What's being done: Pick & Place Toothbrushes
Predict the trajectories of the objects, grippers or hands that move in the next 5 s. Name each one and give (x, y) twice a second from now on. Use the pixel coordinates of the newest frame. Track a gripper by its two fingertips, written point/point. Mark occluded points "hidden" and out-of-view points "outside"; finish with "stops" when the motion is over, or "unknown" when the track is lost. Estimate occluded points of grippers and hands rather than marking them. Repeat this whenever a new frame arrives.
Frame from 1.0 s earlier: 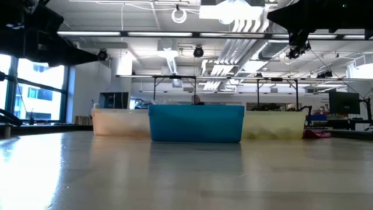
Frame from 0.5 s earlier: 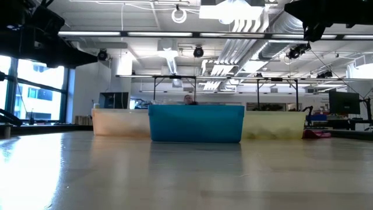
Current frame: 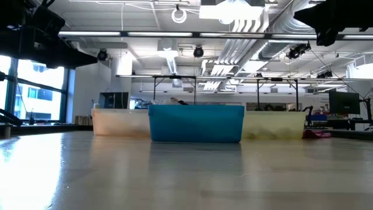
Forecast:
robot's right gripper: (294, 15)/(294, 15) (293, 23)/(293, 23) (286, 49)/(286, 49) (285, 59)/(285, 59) stops

